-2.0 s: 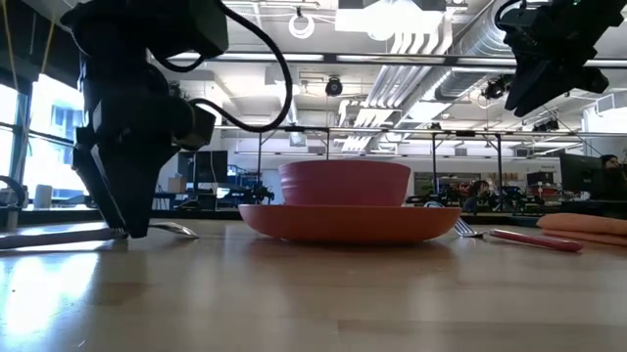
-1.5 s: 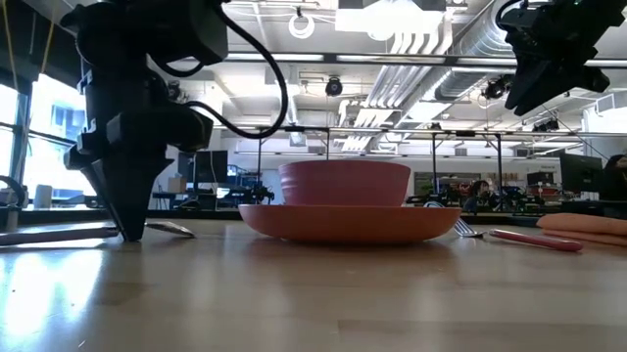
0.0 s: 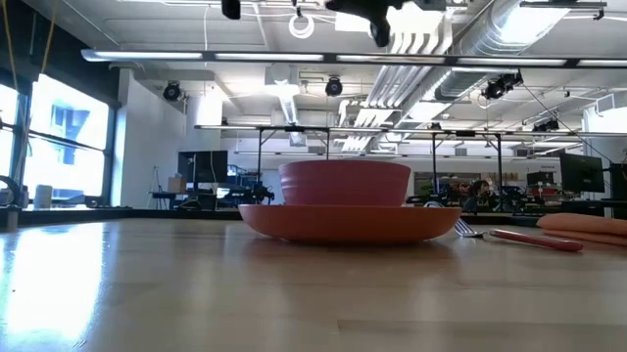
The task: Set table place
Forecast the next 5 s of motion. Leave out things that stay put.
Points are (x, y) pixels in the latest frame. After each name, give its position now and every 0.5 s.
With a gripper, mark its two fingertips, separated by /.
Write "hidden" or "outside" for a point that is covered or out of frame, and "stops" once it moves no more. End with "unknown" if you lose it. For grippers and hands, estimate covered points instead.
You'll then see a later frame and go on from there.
purple-handled spoon: hidden hidden hidden hidden hidden hidden hidden (366, 16) (369, 51) (370, 95) (369, 139)
robot's right gripper: outside/(328, 6) outside outside outside outside outside outside outside (397, 68)/(397, 68) (399, 139)/(399, 139) (409, 155)/(409, 155)

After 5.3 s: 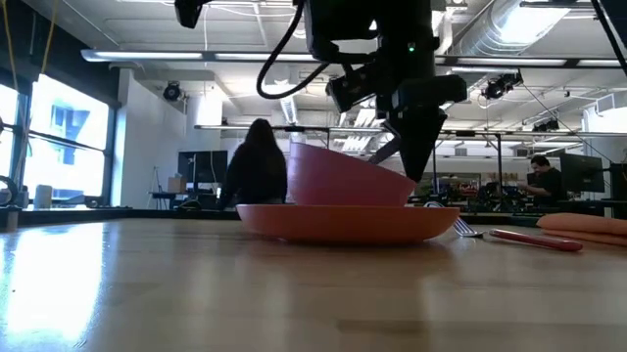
purple-handled spoon: (368, 165) (368, 163) (353, 147) (359, 159) (366, 171) (370, 178) (370, 178) (370, 178) (373, 176) (376, 175) (381, 177)
pink bowl: (349, 189) (344, 192) (333, 194) (333, 194) (333, 194) (333, 194) (333, 194) (333, 194) (336, 192) (339, 190) (343, 193)
robot's left gripper: outside outside outside outside outside outside (225, 94)/(232, 87) (276, 175)/(276, 175) (304, 173)/(304, 173) (310, 166)/(310, 166) (294, 149)/(294, 149)
robot's right gripper: (415, 180)/(415, 180) (422, 179)/(422, 179) (400, 162)/(400, 162) (403, 164)/(402, 164) (420, 161)/(418, 161) (444, 147)/(442, 147) (378, 69)/(380, 70) outside outside stops

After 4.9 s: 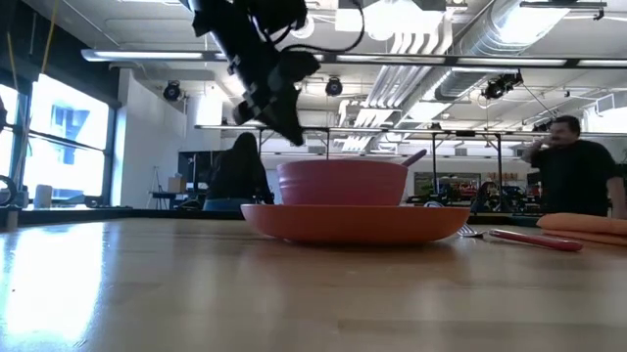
robot's left gripper: (304, 141)/(304, 141) (287, 161)/(287, 161) (296, 181)/(296, 181) (308, 176)/(308, 176) (293, 176)/(293, 176) (278, 73)/(278, 73) (227, 82)/(227, 82) (216, 119)/(216, 119) (187, 57)/(187, 57) (162, 91)/(162, 91) (161, 106)/(161, 106)
robot's right gripper: outside outside outside outside outside (505, 3)/(505, 3) (520, 32)/(520, 32) (519, 68)/(519, 68) (511, 33)/(511, 33) (493, 76)/(493, 76) (493, 90)/(493, 90)

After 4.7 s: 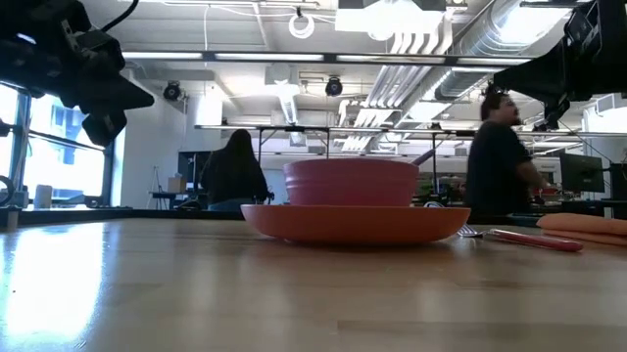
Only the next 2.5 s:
robot's right gripper: (493, 79)/(493, 79) (493, 93)/(493, 93) stops

